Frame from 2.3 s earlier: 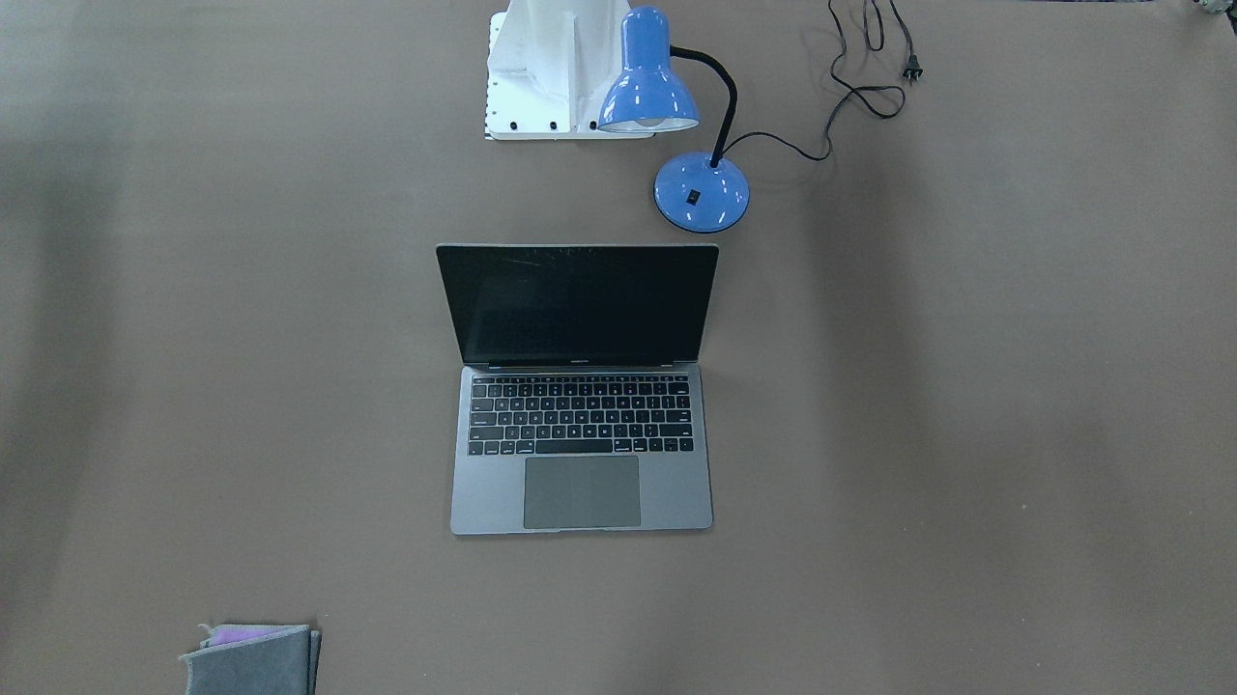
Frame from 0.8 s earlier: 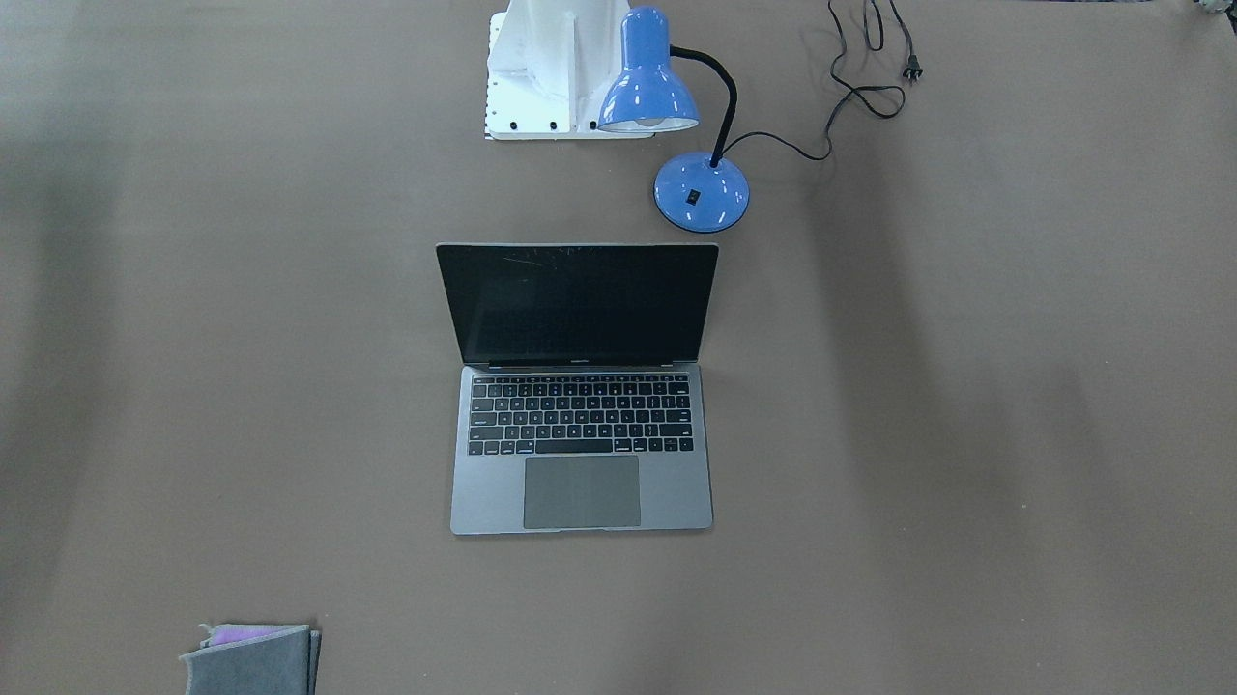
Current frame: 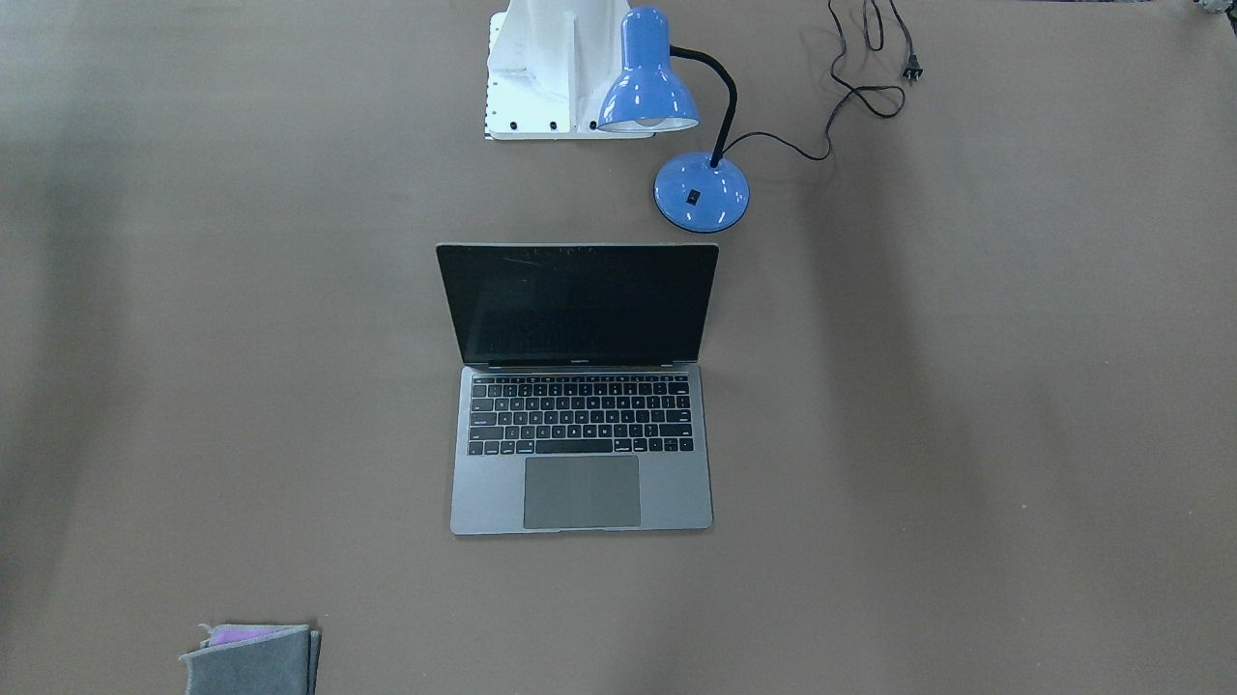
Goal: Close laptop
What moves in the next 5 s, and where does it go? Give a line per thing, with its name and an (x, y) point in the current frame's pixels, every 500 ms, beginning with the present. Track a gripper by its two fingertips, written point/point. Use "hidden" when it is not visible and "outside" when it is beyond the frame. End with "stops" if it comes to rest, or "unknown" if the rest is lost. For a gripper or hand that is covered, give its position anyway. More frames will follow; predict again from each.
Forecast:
silver laptop: (580, 386) (580, 386) (580, 386) (580, 386) (580, 386) (580, 386) (580, 386) (580, 386) (580, 403) (580, 430) (580, 446)
robot's left gripper: outside (1202, 180)/(1153, 164) (1004, 197)/(968, 186) (816, 200)/(816, 200) (727, 202)/(727, 202) (679, 220)/(679, 220) (666, 230)/(666, 230) (665, 239)/(665, 239) (659, 277)/(659, 277) (664, 330)/(664, 330) (664, 387)/(664, 387)
robot's right gripper: outside (52, 161)/outside (232, 155)/(175, 178) (338, 174)/(336, 174) (408, 171)/(408, 171) (456, 198)/(456, 198) (471, 231)/(471, 231) (470, 243)/(470, 243) (467, 273)/(467, 273) (459, 324)/(459, 324) (474, 405)/(474, 405)

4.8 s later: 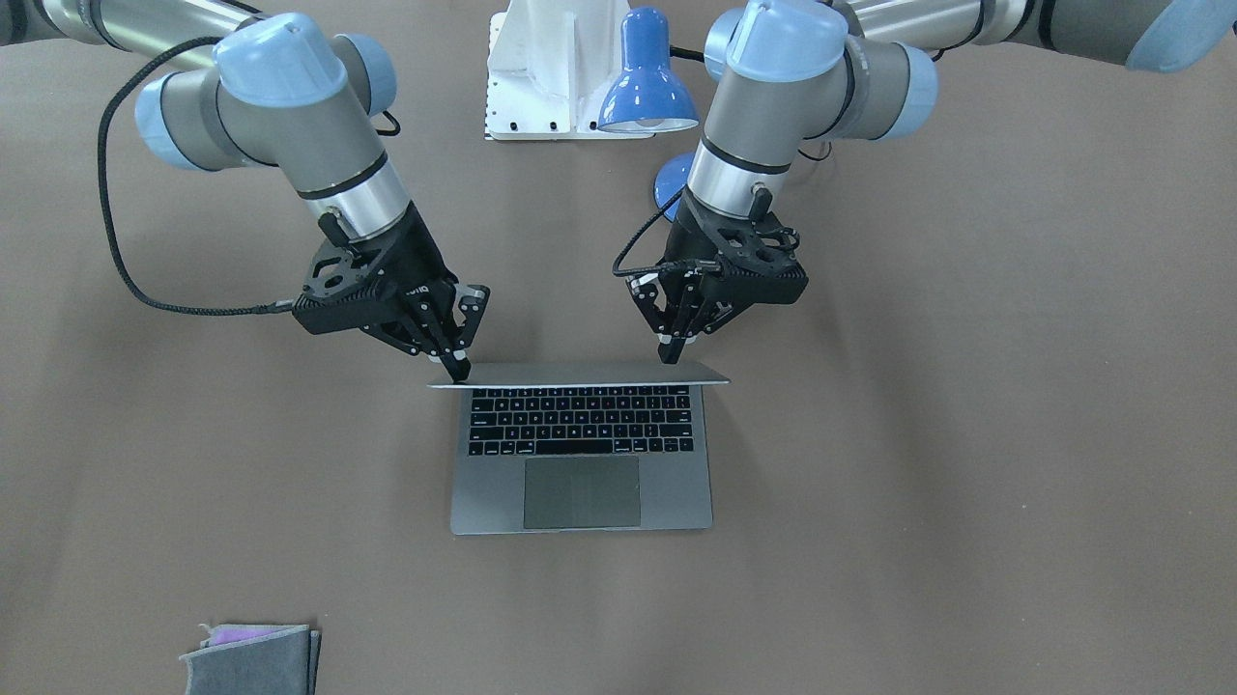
robot's left gripper: (664, 363)/(664, 363) (668, 431)/(668, 431) (678, 475)/(678, 475) (677, 493)/(677, 493) (754, 464)/(754, 464) (992, 333)/(992, 333) (1210, 255)/(1209, 255) outside outside outside outside
robot's right gripper: (466, 377)/(466, 377) (486, 436)/(486, 436) (489, 466)/(489, 466) (491, 479)/(491, 479) (389, 471)/(389, 471) (50, 397)/(50, 397) outside outside outside outside outside

